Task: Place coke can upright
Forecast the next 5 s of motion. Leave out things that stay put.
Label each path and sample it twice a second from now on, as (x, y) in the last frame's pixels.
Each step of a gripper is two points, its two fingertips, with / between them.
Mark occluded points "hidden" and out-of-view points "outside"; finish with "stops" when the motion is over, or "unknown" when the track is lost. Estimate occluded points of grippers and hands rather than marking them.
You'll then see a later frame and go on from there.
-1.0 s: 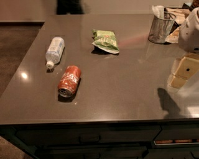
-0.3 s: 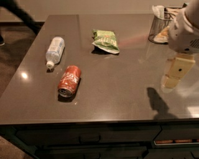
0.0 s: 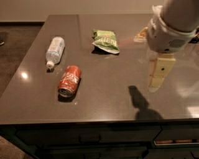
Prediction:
red coke can: (70, 81) (70, 81) (70, 81) (70, 81) (70, 81) (70, 81) (70, 81) (71, 85) (73, 87) (74, 79) (76, 67)
robot gripper: (152, 90)/(135, 40) (129, 89)/(104, 43) (111, 90)/(82, 47) (96, 92)/(63, 53) (86, 93)/(50, 60) (88, 92)/(49, 67) (93, 91)/(52, 71) (86, 91)/(61, 79) (84, 91)/(65, 82) (82, 85)/(67, 74) (82, 74)/(70, 62)

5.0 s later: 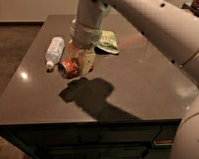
red coke can: (76, 67) (81, 61) (84, 57) (85, 57) (86, 57) (85, 57) (85, 58) (85, 60) (84, 63) (83, 64) (82, 64)
robot gripper: (82, 74)/(70, 62) (83, 69)/(76, 57) (83, 66)/(80, 54) (83, 64)/(82, 53) (82, 64)/(82, 52) (81, 64)/(82, 52) (80, 65)/(82, 53) (80, 67)/(82, 55) (80, 70)/(81, 58) (78, 70)/(81, 59) (77, 71)/(80, 58)

